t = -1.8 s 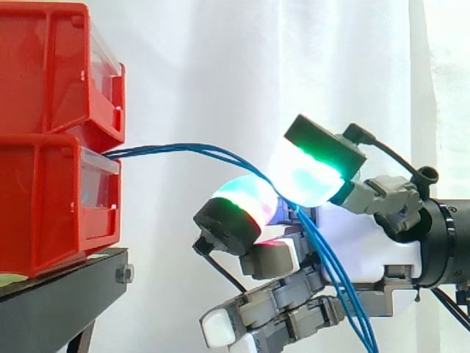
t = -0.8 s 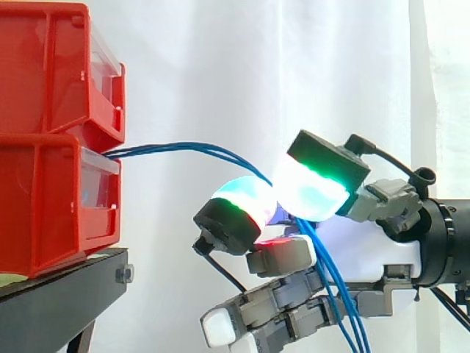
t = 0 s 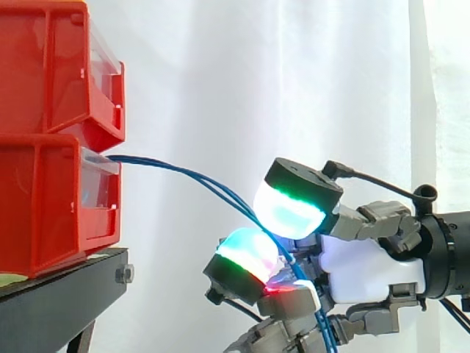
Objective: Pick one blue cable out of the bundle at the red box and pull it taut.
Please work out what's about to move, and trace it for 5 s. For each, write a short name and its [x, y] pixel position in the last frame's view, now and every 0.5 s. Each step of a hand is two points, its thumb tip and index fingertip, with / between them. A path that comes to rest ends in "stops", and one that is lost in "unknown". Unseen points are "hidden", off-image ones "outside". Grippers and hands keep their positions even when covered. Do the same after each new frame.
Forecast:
blue cable: [253, 215] [253, 217] [249, 222] [245, 226] [242, 227] [258, 209] [266, 207] [270, 208] [271, 213] [274, 209] [278, 203]
blue cable: [250, 216] [250, 219] [246, 226] [241, 229] [238, 232] [256, 213] [264, 209] [268, 211] [269, 215] [273, 210] [276, 202]
blue cable: [253, 213] [254, 216] [250, 220] [246, 224] [244, 224] [259, 208] [267, 206] [271, 207] [272, 211] [275, 208] [277, 201]
robot hand with glowing fingertips: [274, 230]/[261, 231] [276, 235]/[261, 236] [277, 247]/[264, 247] [281, 258]/[267, 260] [282, 265]/[269, 266] [306, 280]/[277, 239] [299, 238]/[282, 230] [301, 227]/[288, 232] [309, 238]/[295, 242] [303, 226]/[294, 234] [293, 203]/[289, 220]

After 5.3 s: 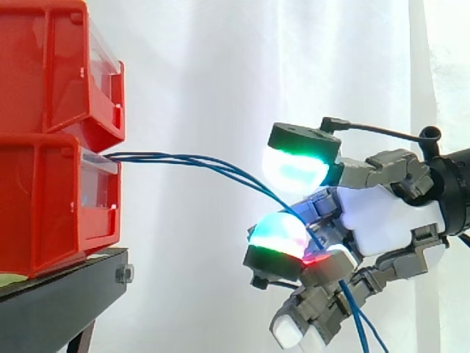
blue cable: [279, 200] [285, 193] [289, 187] [285, 179] [291, 182] [296, 182] [296, 180] [296, 182] [296, 183] [295, 183] [300, 184]
blue cable: [277, 199] [281, 192] [283, 185] [283, 178] [288, 181] [290, 181] [291, 180] [292, 183] [293, 185] [293, 185] [299, 187]
blue cable: [278, 199] [282, 191] [286, 184] [286, 179] [291, 181] [293, 181] [294, 180] [294, 182] [295, 184] [295, 183] [301, 185]
robot hand with glowing fingertips: [289, 192]/[286, 214] [291, 189]/[282, 198] [290, 183]/[277, 184] [279, 163]/[276, 177] [281, 175]/[277, 179] [287, 178]/[280, 180] [297, 180]/[283, 177] [309, 185]/[282, 175] [306, 183]/[282, 174] [283, 168]/[281, 175] [281, 171]/[282, 177]

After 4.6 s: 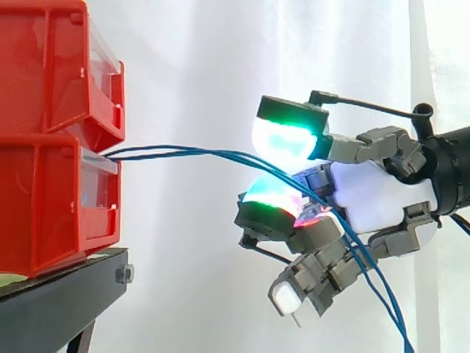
blue cable: [295, 183] [301, 184] [307, 186] [310, 185] [311, 173] [316, 169] [313, 181] [305, 195] [298, 206] [291, 214] [300, 207]
blue cable: [293, 185] [301, 187] [308, 190] [314, 190] [317, 178] [315, 181] [278, 203] [219, 223] [183, 235] stops
blue cable: [295, 183] [302, 186] [310, 188] [315, 188] [317, 176] [315, 175] [282, 196] [227, 220] [192, 234] [189, 234] [188, 234]
robot hand with glowing fingertips: [278, 165]/[281, 175] [282, 172]/[282, 177] [285, 178]/[282, 180] [287, 181]/[282, 179] [289, 168]/[284, 166] [296, 164]/[291, 163] [299, 180]/[294, 176] [301, 197]/[296, 193] [304, 212]/[298, 206] [306, 224]/[300, 217] [304, 213]/[298, 207]

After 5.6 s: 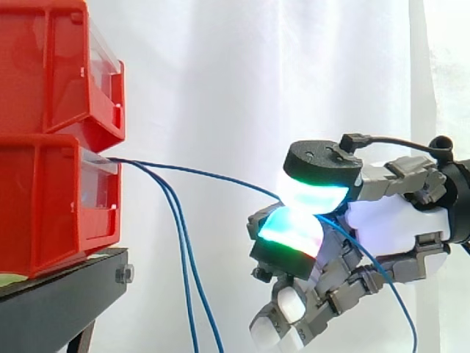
blue cable: [300, 207] [298, 203] [296, 199] [295, 200] [296, 206] [301, 209] [306, 210] [310, 212] [310, 214] stops
robot hand with glowing fingertips: [305, 213]/[300, 208] [302, 205]/[299, 207] [299, 196]/[299, 205] [297, 195]/[297, 205] [298, 203]/[292, 206] [298, 206]/[292, 207] [299, 207]/[293, 207] [299, 209]/[294, 208] [299, 211]/[295, 210] stops

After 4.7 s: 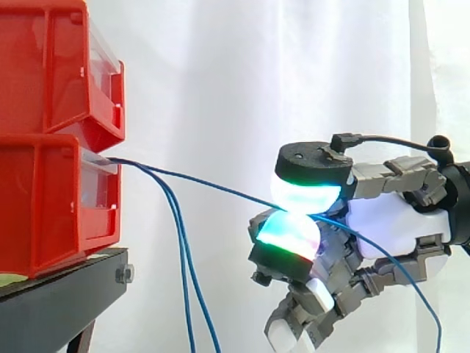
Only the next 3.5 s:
blue cable: [309, 215] [309, 217] [303, 230] [237, 256] [135, 284] [66, 305] [65, 307] [63, 308]
blue cable: [180, 235] [180, 235] [181, 235] [177, 236] [169, 237] [163, 238] stops
blue cable: [185, 234] [185, 234] [186, 234] [181, 234] [171, 235] [167, 235] stops
robot hand with glowing fingertips: [300, 213]/[296, 212] [300, 215]/[296, 213] [307, 230]/[302, 228] [320, 260]/[313, 255] [336, 292]/[326, 285] [340, 297]/[328, 292] stops

